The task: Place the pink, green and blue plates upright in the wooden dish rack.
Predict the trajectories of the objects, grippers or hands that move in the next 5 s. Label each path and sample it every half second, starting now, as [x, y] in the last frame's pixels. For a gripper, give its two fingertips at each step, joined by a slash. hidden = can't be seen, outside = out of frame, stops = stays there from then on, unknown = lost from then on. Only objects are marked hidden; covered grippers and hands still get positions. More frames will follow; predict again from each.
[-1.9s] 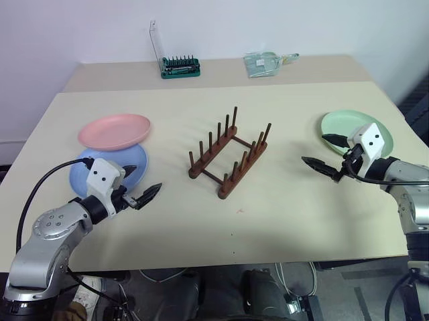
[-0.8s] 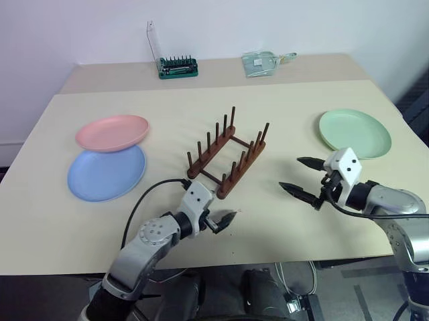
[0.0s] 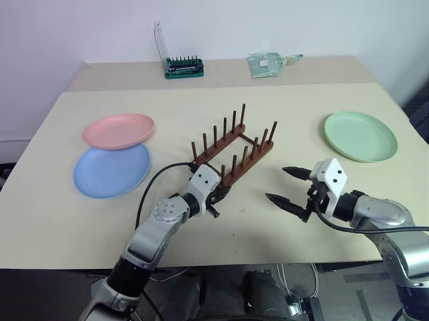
wooden dish rack: [234, 151] [257, 155] [275, 159] [273, 158] [271, 156] [264, 141] [263, 138] [266, 139] stops
pink plate: [117, 131] [117, 131] [117, 131] [114, 132] [112, 133] [112, 133] [112, 133] [115, 131] [143, 116] [187, 93] [231, 70]
left gripper: [210, 171]/[231, 187] [225, 171]/[238, 185] [239, 171]/[243, 188] [236, 174]/[244, 190] [232, 171]/[246, 185] [227, 154]/[239, 167] [183, 133]/[204, 142] [104, 119]/[111, 127] [113, 111]/[114, 117] [154, 95]/[154, 101] [196, 79]/[195, 85]
right gripper: [282, 169]/[265, 194] [291, 179]/[272, 203] [299, 185]/[278, 208] [301, 189]/[291, 201] [305, 182]/[301, 186] [306, 162]/[301, 166] [290, 164]/[277, 187] [274, 156]/[261, 184] [265, 144]/[252, 174] [255, 128]/[243, 162] [244, 112]/[233, 151]

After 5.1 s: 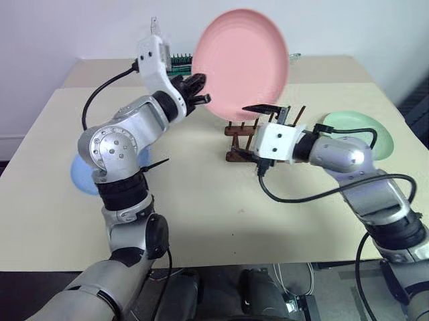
wooden dish rack: [267, 139] [265, 139] [265, 139] [262, 138] stops
pink plate: [240, 65] [280, 52] [313, 37] [341, 35] [327, 66] [314, 96] [304, 113] [296, 112] [298, 112] stops
green plate: [358, 136] [355, 134] [355, 134] [351, 133] [352, 133] [353, 133] [352, 132] [346, 128] [355, 125] [426, 3] [267, 45]
blue plate: [110, 165] [107, 166] [107, 166] [103, 167] [104, 167] [105, 167] [105, 168] stops
left gripper: [204, 76]/[203, 82] [198, 86]/[204, 93] [176, 101]/[191, 109] [186, 134]/[202, 145] [197, 150]/[210, 165] [207, 167]/[217, 184] [214, 176]/[223, 195] [217, 173]/[225, 193] [214, 176]/[224, 195] [210, 165]/[222, 183] [178, 150]/[191, 166]
right gripper: [242, 108]/[231, 148] [271, 82]/[263, 108] [305, 57]/[299, 69] [344, 33]/[338, 35] [340, 50]/[334, 51] [336, 67]/[330, 67] [355, 87]/[346, 89] [357, 151]/[343, 163] [348, 138]/[345, 143] [414, 15]/[410, 19] [273, 48]/[267, 49]

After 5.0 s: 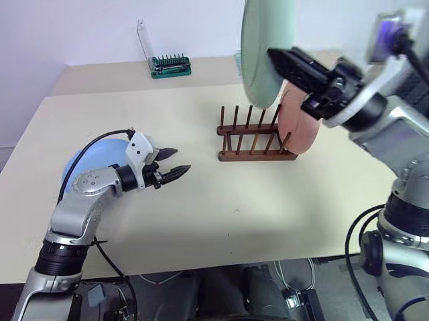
green plate: [267, 45] [263, 76] [265, 103] [264, 112] [261, 112] [269, 114] [271, 114] stops
blue plate: [102, 170] [101, 170] [99, 171] [99, 171] [97, 173] [102, 169] [111, 165] [144, 140] [167, 114] [190, 88] [222, 34]
left gripper: [178, 150]/[191, 166] [183, 153]/[196, 169] [188, 157]/[200, 173] [190, 158]/[202, 174] [94, 120]/[124, 123] [72, 167]/[83, 172] [79, 174]/[82, 181] [109, 138]/[110, 145] [129, 105]/[131, 112] [149, 72]/[151, 80] [155, 142]/[164, 151]
right gripper: [273, 48]/[267, 49] [267, 67]/[262, 69] [268, 86]/[263, 88] [281, 84]/[268, 92] [245, 98]/[235, 122] [221, 120]/[216, 144] [217, 133]/[212, 156] [214, 130]/[211, 150] [205, 127]/[205, 142] [196, 125]/[200, 134] [235, 36]/[231, 38]

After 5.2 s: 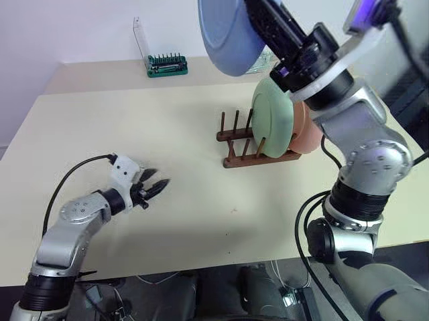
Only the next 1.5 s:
blue plate: [235, 12] [239, 59] [239, 92] [238, 119]
left gripper: [158, 170]/[170, 179] [174, 165]/[185, 176] [180, 165]/[192, 177] [186, 163]/[197, 177]
right gripper: [250, 0]/[244, 0] [243, 40]/[237, 42] [238, 70]/[232, 71] [252, 91]/[231, 96]

